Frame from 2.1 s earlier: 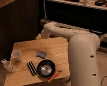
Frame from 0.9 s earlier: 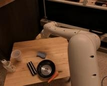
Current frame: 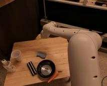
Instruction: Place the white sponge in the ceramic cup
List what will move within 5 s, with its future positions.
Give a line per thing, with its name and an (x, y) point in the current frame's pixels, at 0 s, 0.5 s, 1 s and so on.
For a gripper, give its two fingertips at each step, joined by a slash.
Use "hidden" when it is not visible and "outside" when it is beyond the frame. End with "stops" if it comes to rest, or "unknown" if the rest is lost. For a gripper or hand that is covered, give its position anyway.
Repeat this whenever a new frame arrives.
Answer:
robot's right gripper: (37, 39)/(46, 36) (39, 44)/(47, 37) (43, 43)/(49, 37) (43, 46)/(48, 39) (42, 49)/(47, 41) (41, 52)/(45, 44) (38, 54)/(42, 45) (39, 56)/(42, 47) (38, 56)/(42, 47) (36, 56)/(40, 48) (35, 57)/(39, 49)

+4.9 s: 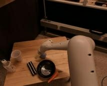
robot's right gripper: (35, 57)/(39, 49) (35, 58)/(39, 49) (36, 56)/(39, 51) (37, 56)/(39, 52) (37, 56)/(39, 52) (38, 54)/(38, 53) stops

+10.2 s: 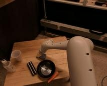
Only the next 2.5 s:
blue-gray sponge: (41, 56) (41, 56) (39, 56) (37, 53) (36, 49) (34, 47)
robot's right gripper: (38, 54)/(38, 53) (38, 54)/(38, 53) (36, 54)/(36, 53) (33, 50)/(33, 50) (34, 46)/(34, 46) (29, 45)/(30, 45)

